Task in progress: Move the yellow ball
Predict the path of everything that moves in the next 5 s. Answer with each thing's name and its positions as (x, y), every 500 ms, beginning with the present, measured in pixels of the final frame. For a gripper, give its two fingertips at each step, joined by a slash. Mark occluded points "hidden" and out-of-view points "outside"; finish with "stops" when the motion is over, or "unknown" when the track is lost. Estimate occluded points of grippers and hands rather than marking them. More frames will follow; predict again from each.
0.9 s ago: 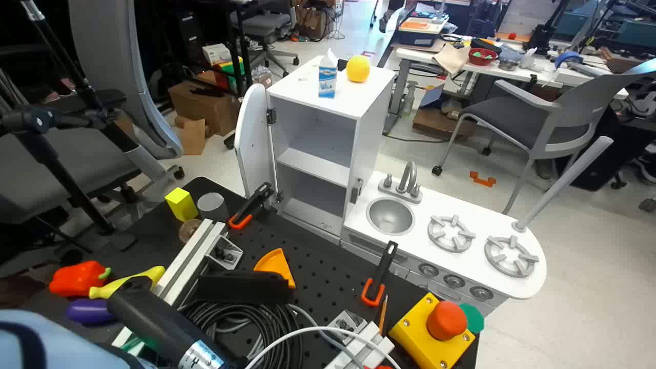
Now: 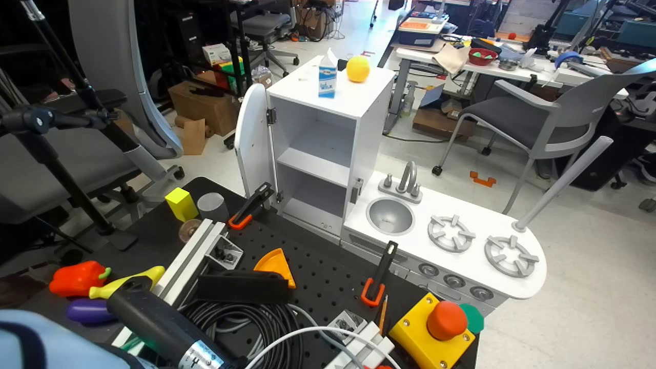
gripper: (393, 7)/outside (393, 7)/outside (381, 8)/outside outside outside (389, 20)/outside (385, 54)/(373, 35) (370, 58)/(357, 42) (360, 55)/(347, 39) (369, 70)/(357, 55) (368, 75)/(359, 61)

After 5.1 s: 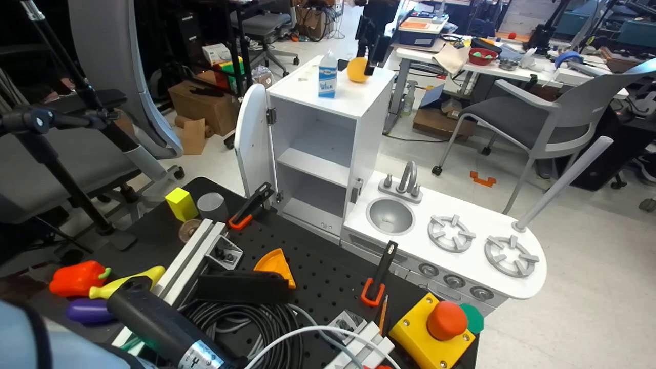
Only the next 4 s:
yellow ball: (359, 70) (360, 69) (353, 53) (327, 34) (314, 56) (311, 72) (312, 77) stops
blue and white milk carton: (327, 75) (327, 75) (327, 75) (327, 75) (335, 77) (336, 77) stops
gripper: (368, 75)/(360, 62) (366, 69)/(363, 65) (356, 52)/(355, 50) (331, 31)/(329, 30) (320, 54)/(318, 53) (316, 68)/(313, 67) (316, 73)/(313, 72) (320, 75)/(317, 74) (326, 76)/(314, 70)

